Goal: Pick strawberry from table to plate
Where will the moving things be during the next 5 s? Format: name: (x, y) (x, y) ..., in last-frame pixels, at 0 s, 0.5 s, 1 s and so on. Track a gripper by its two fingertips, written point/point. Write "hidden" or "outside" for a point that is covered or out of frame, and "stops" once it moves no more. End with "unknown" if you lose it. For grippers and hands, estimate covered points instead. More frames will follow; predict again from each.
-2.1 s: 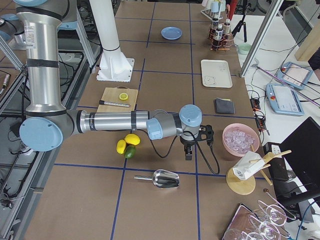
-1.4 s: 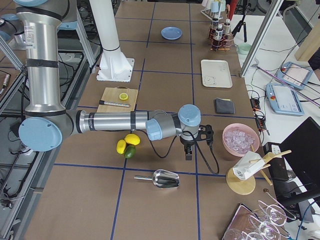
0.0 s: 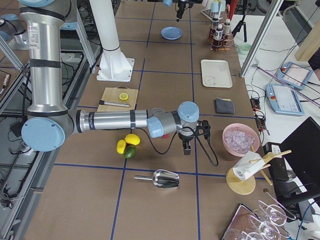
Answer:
blue plate: (171, 33) (171, 33) (171, 33) (171, 33) (171, 33) (171, 33) (173, 39) (173, 49) (173, 59) (172, 67) (171, 69)
robot's left gripper: (180, 20)/(177, 22) (178, 25)/(175, 28) (177, 28)/(174, 30) (176, 29)/(174, 31) (176, 30)/(174, 32) (175, 31)/(174, 31) (177, 31)/(177, 31) (177, 40)/(177, 40) (171, 55)/(171, 55) (171, 61)/(171, 61) (170, 63)/(170, 63)
robot's right gripper: (184, 136)/(186, 152) (183, 135)/(185, 151) (183, 135)/(185, 151) (183, 135)/(185, 151) (183, 135)/(185, 151) (183, 135)/(185, 151) (183, 133)/(185, 149) (183, 131)/(185, 147) stops

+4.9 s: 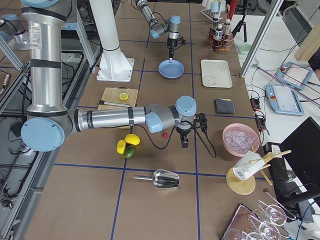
robot's left gripper: (170, 63)/(170, 63) (169, 63)/(169, 64) (169, 62)/(170, 63) (170, 61)/(170, 62) (170, 61)/(170, 62) (170, 61)/(170, 62) (170, 61)/(170, 62) (170, 61)/(170, 62) (170, 61)/(170, 62) (170, 61)/(170, 62) (171, 55)/(171, 56)
robot's right gripper: (181, 130)/(184, 145) (180, 128)/(182, 143) (173, 123)/(175, 137) (166, 126)/(168, 139) (165, 127)/(165, 140) (167, 128)/(167, 140) (167, 132)/(167, 140) (167, 132)/(167, 141) (167, 133)/(167, 139) (168, 128)/(168, 132) (176, 99)/(175, 103)

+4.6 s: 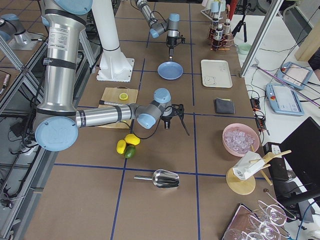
robot's left gripper: (170, 60)/(170, 62) (173, 52)/(173, 53) (179, 45)/(178, 46) (181, 41)/(179, 42) (181, 38)/(179, 39) (181, 38)/(179, 39) (181, 38)/(179, 39) (181, 38)/(179, 39) (181, 37)/(179, 39) (181, 37)/(179, 39) (180, 32)/(178, 34)
robot's right gripper: (169, 123)/(169, 127) (176, 92)/(175, 95) (172, 70)/(171, 73) (174, 68)/(172, 71) (171, 69)/(170, 72) (172, 70)/(170, 72) (172, 71)/(170, 73) (171, 71)/(170, 74) (171, 71)/(170, 74) (173, 66)/(170, 73) (175, 66)/(171, 75)

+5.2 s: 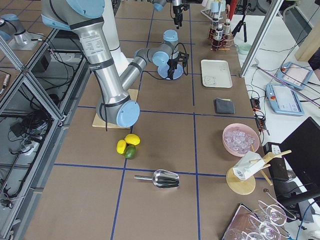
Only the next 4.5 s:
robot's left gripper: (181, 28)/(178, 30) (184, 12)/(180, 15) outside outside outside stops
robot's right gripper: (175, 69)/(172, 79) (177, 92)/(176, 104) (171, 120)/(172, 135) (163, 132)/(164, 148) (162, 134)/(163, 150) (162, 134)/(163, 150) (163, 134)/(163, 150) (162, 136)/(163, 152) (162, 137)/(161, 153) (165, 139)/(164, 156)

